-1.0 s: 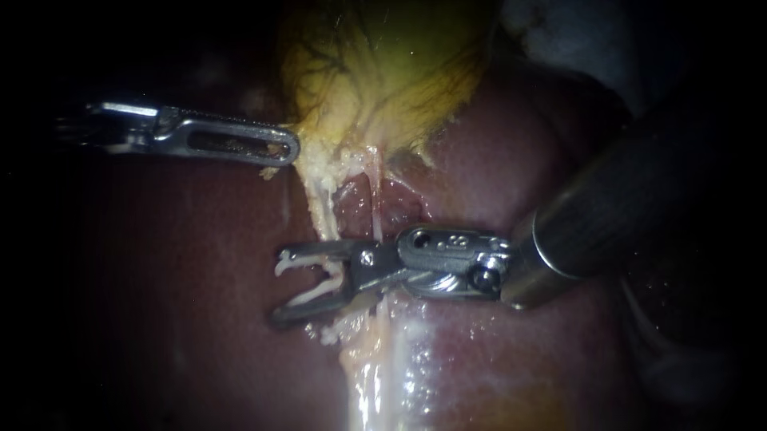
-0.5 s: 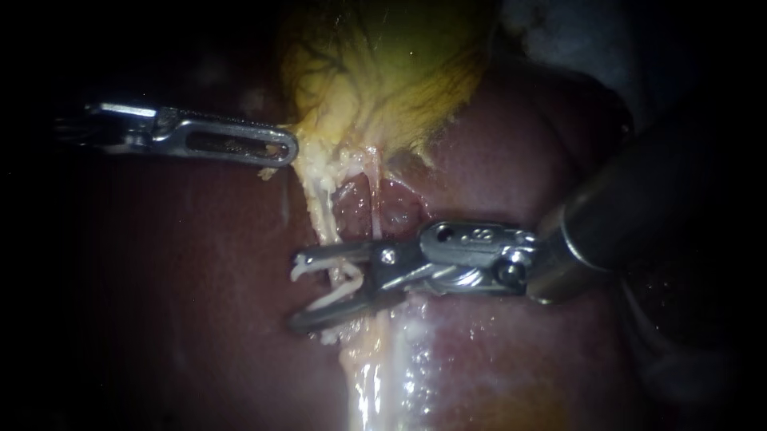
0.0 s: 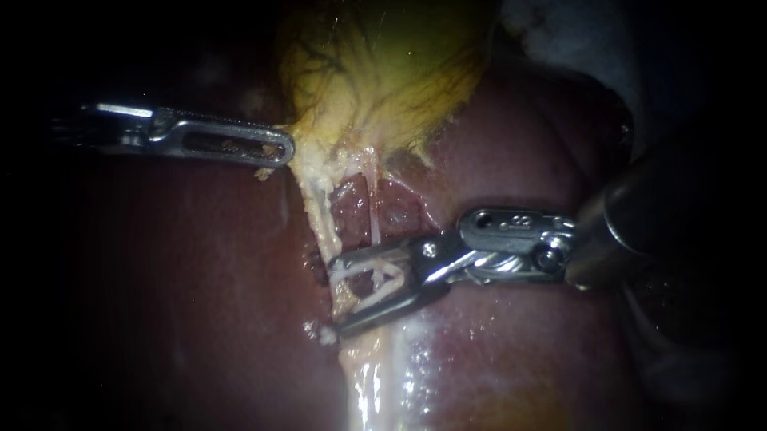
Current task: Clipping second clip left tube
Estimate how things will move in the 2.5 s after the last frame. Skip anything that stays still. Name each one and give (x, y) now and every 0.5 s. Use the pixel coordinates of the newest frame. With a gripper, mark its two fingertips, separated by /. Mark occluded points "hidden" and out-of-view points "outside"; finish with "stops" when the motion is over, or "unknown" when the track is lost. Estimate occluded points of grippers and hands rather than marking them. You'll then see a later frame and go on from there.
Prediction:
white surgical clip: (367, 286) (397, 273) (372, 275) (346, 290) (332, 306) (328, 305)
right gripper: (330, 265)/(336, 332) (363, 253)/(364, 315) (333, 262)/(341, 311) (310, 280)/(316, 330) (296, 304)/(307, 342) (289, 311)/(294, 327)

